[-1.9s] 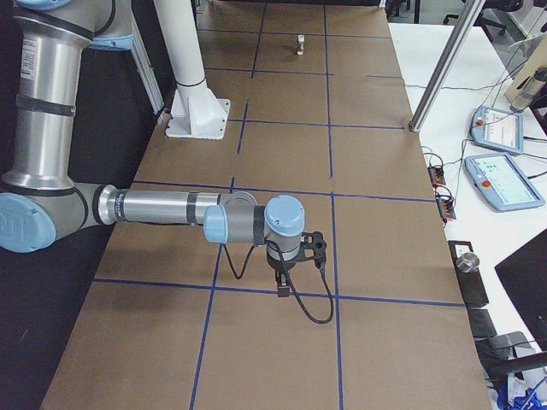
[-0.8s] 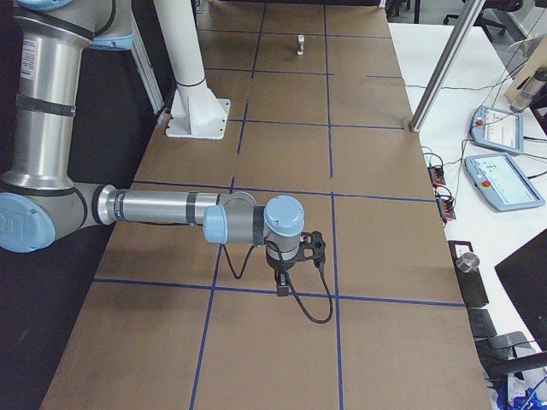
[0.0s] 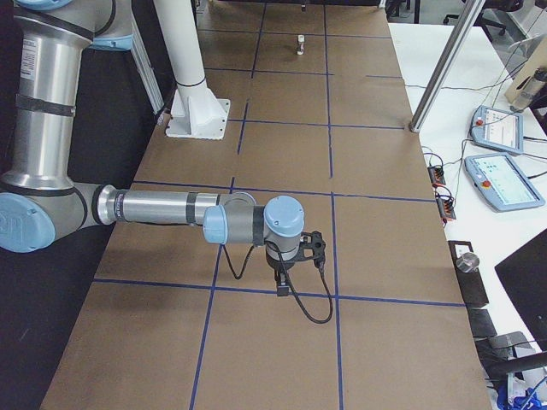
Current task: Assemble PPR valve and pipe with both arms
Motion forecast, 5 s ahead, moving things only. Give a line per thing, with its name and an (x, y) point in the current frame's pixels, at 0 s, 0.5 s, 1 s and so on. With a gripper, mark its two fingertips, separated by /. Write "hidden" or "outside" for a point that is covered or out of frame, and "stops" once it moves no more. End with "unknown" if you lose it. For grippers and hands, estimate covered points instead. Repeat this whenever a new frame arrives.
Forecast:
white and brass PPR valve: (301, 44) (301, 44) (301, 44) (301, 44) (302, 44) (303, 52) (304, 65) (303, 88) (301, 107) (297, 111) (296, 114)
robot's left gripper: (303, 11)/(300, 17) (301, 27)/(299, 33) (298, 37)/(297, 45) (297, 41)/(297, 46) (298, 43)/(298, 45) (300, 46)/(302, 48) (300, 58)/(303, 61) (296, 82)/(300, 85) (299, 101)/(303, 104) (295, 106)/(298, 110) (294, 107)/(298, 111)

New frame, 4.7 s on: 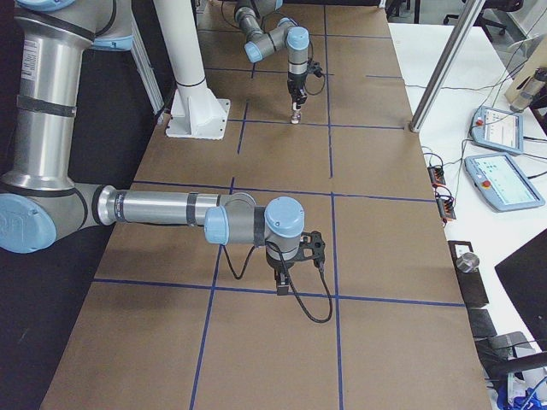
small metal pipe fitting: hidden hidden hidden hidden hidden (287, 234) (287, 234) (287, 234) (287, 234) (287, 234) (291, 220)
robot's left gripper: (294, 107)/(298, 111) (293, 106)/(298, 112) (292, 96)/(299, 107) (292, 73)/(293, 83) (300, 39)/(296, 49) (303, 11)/(299, 18) outside/(292, 2) stops
robot's right gripper: (278, 259)/(281, 288) (278, 260)/(280, 289) (278, 260)/(280, 289) (279, 255)/(282, 284) (285, 239)/(293, 265) (297, 219)/(306, 244) (302, 205)/(308, 229) (294, 210)/(300, 232) (285, 218)/(292, 239) (282, 224)/(288, 241) (286, 222)/(288, 229)

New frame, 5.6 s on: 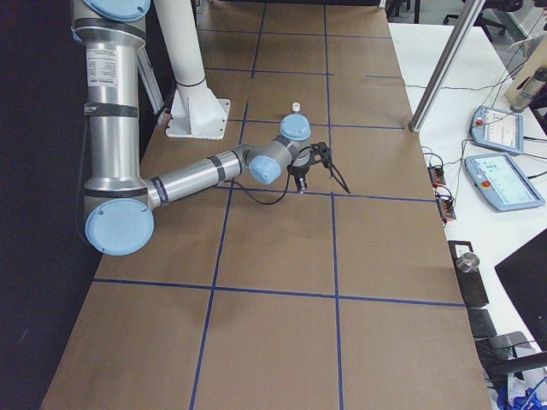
small metal pipe fitting: (301, 189) (298, 154) (295, 119) (294, 94) (298, 95) (298, 96) (299, 96) (298, 97) stops
robot's right gripper: (299, 183)/(300, 189) (299, 130)/(300, 135) (291, 96)/(292, 101) (294, 90)/(295, 94) (295, 93)/(297, 97) (295, 94)/(297, 98) (296, 93)/(298, 97) (296, 95)/(298, 99) (294, 97)/(296, 100) stops

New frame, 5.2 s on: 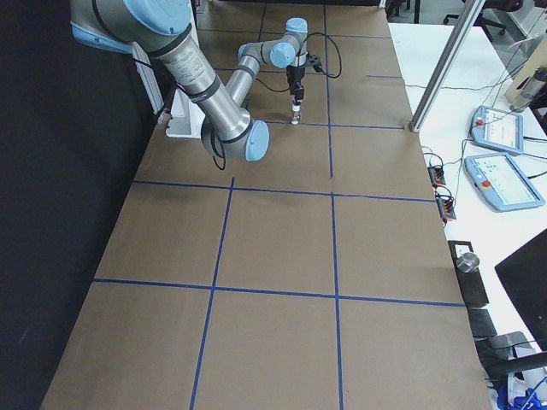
robot's right gripper: (292, 96)/(297, 105) (298, 90)/(304, 103) (322, 102)/(328, 117) (336, 143)/(347, 161) (327, 194)/(341, 214) (291, 239)/(301, 265) (273, 257)/(280, 285) stops

